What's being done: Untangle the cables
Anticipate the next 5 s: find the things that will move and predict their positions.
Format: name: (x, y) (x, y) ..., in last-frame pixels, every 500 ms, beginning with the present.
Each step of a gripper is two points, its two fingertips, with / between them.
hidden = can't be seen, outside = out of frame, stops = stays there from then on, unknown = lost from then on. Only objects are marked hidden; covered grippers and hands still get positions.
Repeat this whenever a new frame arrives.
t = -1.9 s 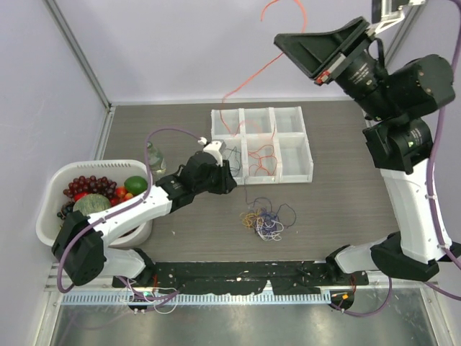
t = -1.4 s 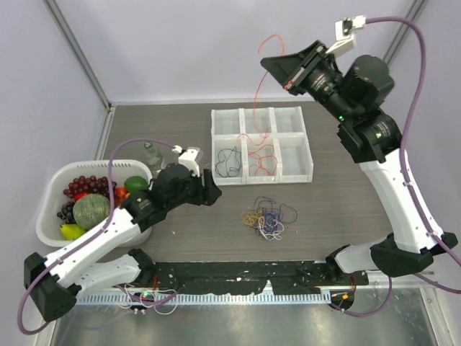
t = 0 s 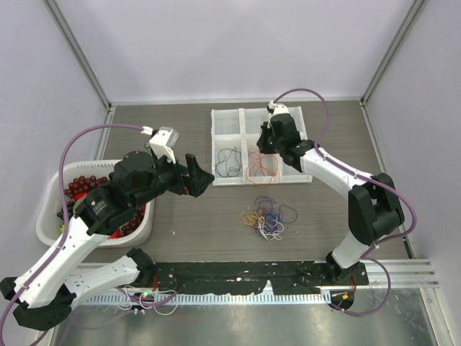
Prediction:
orange cable: (261, 167) (263, 166) (263, 165) (262, 164) (262, 159) (262, 156) (262, 157) (262, 158) stops
robot's left gripper: (190, 169)/(213, 176) (191, 169)/(214, 175) (192, 170)/(216, 175) (204, 169)/(227, 174) (192, 171)/(215, 176) (191, 173)/(213, 176) (190, 173)/(213, 177) (195, 172)/(218, 175) (199, 172)/(222, 175) (219, 174)/(238, 178) (237, 198)/(250, 200)
robot's right gripper: (259, 144)/(259, 144) (259, 156)/(259, 156) (257, 149)/(268, 151) (249, 186)/(262, 183) (246, 183)/(255, 180) (245, 183)/(251, 181) (248, 185)/(251, 184) (254, 160)/(255, 160) (258, 158)/(258, 158) (255, 151)/(272, 150) (273, 205)/(287, 206)

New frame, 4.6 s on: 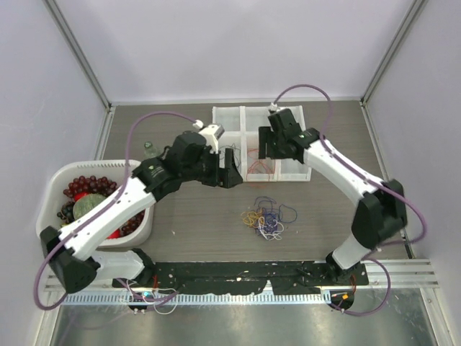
robot's left gripper: (223, 177)/(242, 180) (237, 201)/(250, 202) (234, 205)/(248, 207) (222, 196)/(240, 200) (215, 197)/(234, 202) (211, 197)/(229, 203) (207, 198)/(226, 204) (209, 197)/(228, 203) (207, 195)/(226, 200) (211, 193)/(230, 199) (232, 203)/(246, 207)
robot's right gripper: (260, 155)/(277, 155) (273, 208)/(287, 209) (271, 188)/(280, 191) (257, 186)/(264, 189) (253, 193)/(263, 190) (250, 190)/(258, 184) (250, 185)/(251, 184) (255, 164)/(255, 164) (255, 154)/(255, 154) (254, 155)/(261, 154) (266, 157)/(278, 156)

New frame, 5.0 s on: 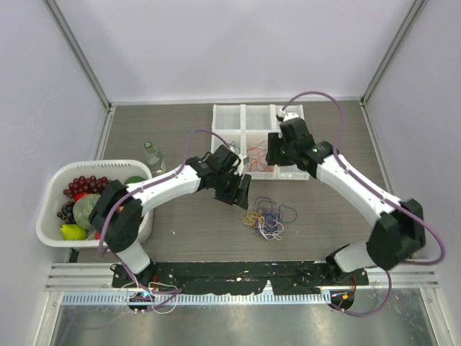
yellow cable: (252, 219) (253, 219) (260, 204) (267, 189) (250, 149) (231, 109) (235, 125) (243, 141) (271, 142) (295, 145) (294, 156)
purple cable: (267, 215) (267, 215) (267, 217) (267, 218) (266, 221) stops
white cable: (270, 228) (270, 228) (269, 227) (269, 226) (271, 235) (273, 245) stops
robot's left gripper: (233, 204)/(247, 207) (243, 214)/(250, 216) (246, 212)/(246, 212) (260, 162)/(260, 162) (196, 71)/(196, 71) (214, 93)/(215, 93) (226, 119)/(227, 119) (235, 123)/(235, 123) (212, 128)/(230, 120) (209, 158)/(225, 154) (212, 162)/(228, 159)
robot's right gripper: (267, 160)/(279, 159) (265, 198)/(275, 199) (257, 200)/(266, 199) (255, 215)/(264, 214) (263, 221)/(272, 220) (255, 161)/(270, 157) (245, 144)/(260, 137) (238, 149)/(243, 146) (272, 128)/(272, 128) (291, 138)/(291, 138) (286, 158)/(287, 158)

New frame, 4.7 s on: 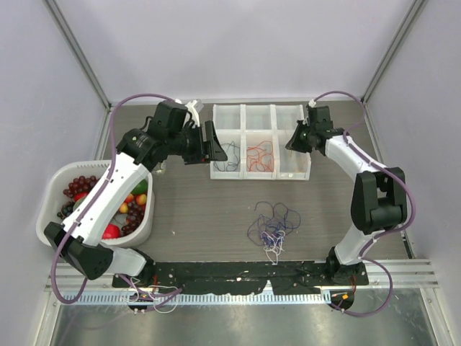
purple cable: (266, 224) (266, 224) (266, 224) (266, 224) (266, 225) (268, 220) (263, 178) (237, 116) (218, 103) (233, 154) (241, 185)
white cable: (273, 245) (273, 245) (273, 245) (273, 245) (273, 245) (272, 242) (268, 237) (264, 235) stops
robot's left gripper: (210, 160)/(226, 157) (213, 162)/(229, 160) (222, 178)/(236, 175) (251, 203)/(262, 204) (257, 215)/(266, 217) (263, 210)/(264, 210) (260, 171)/(260, 172) (194, 68)/(194, 68) (213, 92)/(214, 92) (229, 151)/(229, 151) (234, 160)/(234, 160)
robot's right gripper: (288, 147)/(288, 147) (286, 161)/(289, 162) (287, 152)/(298, 156) (289, 189)/(302, 192) (287, 204)/(299, 206) (274, 207)/(288, 209) (261, 218)/(268, 219) (263, 218)/(272, 220) (258, 166)/(275, 165) (246, 142)/(259, 135) (230, 162)/(237, 154)

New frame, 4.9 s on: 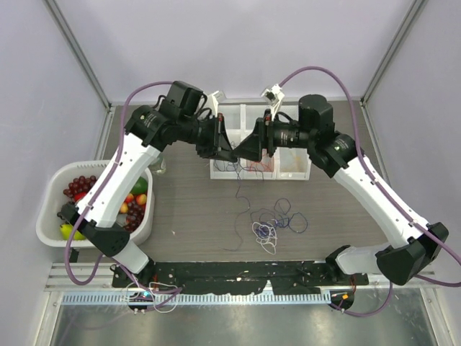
purple cable: (240, 189) (242, 174) (245, 160) (271, 122) (298, 97) (289, 112) (290, 117) stops
robot's left gripper: (236, 159)/(236, 159) (234, 151)/(234, 151) (224, 145)/(233, 140) (187, 134)/(207, 128) (193, 142)/(215, 140) (192, 145)/(214, 145) (192, 148)/(214, 148) (199, 153)/(220, 152) (202, 158)/(223, 155) (216, 180)/(235, 177) (241, 204)/(255, 213)
robot's right gripper: (232, 154)/(239, 145) (226, 172)/(236, 163) (236, 158)/(237, 158) (271, 100)/(271, 100) (293, 69)/(294, 69) (280, 90)/(280, 90) (286, 107)/(287, 107) (282, 111)/(283, 112) (276, 110)/(283, 115) (283, 131)/(296, 135) (284, 193)/(295, 195)

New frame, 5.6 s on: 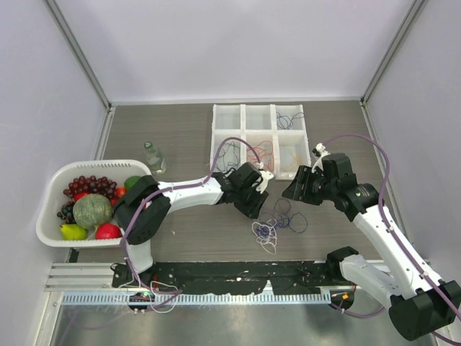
purple cable: (272, 218) (271, 213) (265, 199) (219, 145) (193, 137) (167, 128) (189, 133) (200, 156) (195, 184) (201, 195) (205, 202)
white cable: (264, 235) (265, 231) (270, 227) (258, 228) (267, 223) (276, 219) stops
blue cable: (286, 222) (286, 222) (287, 220) (277, 219) (288, 221) (298, 224) (302, 223) stops
robot's left gripper: (251, 211)/(257, 216) (254, 192)/(254, 193) (255, 158)/(256, 158) (165, 57)/(166, 58) (108, 37)/(108, 38) (17, 29)/(17, 29) (114, 47)/(115, 47) (168, 70)/(168, 71) (203, 166)/(203, 166) (195, 179)/(195, 179) (176, 188)/(198, 181)
robot's right gripper: (283, 194)/(294, 197) (267, 195)/(281, 194) (242, 189)/(250, 186) (253, 213)/(259, 213) (273, 207)/(279, 210) (296, 203)/(310, 211) (295, 190)/(313, 197) (268, 187)/(283, 186) (255, 193)/(268, 191) (219, 205)/(232, 200) (207, 205)/(220, 200)

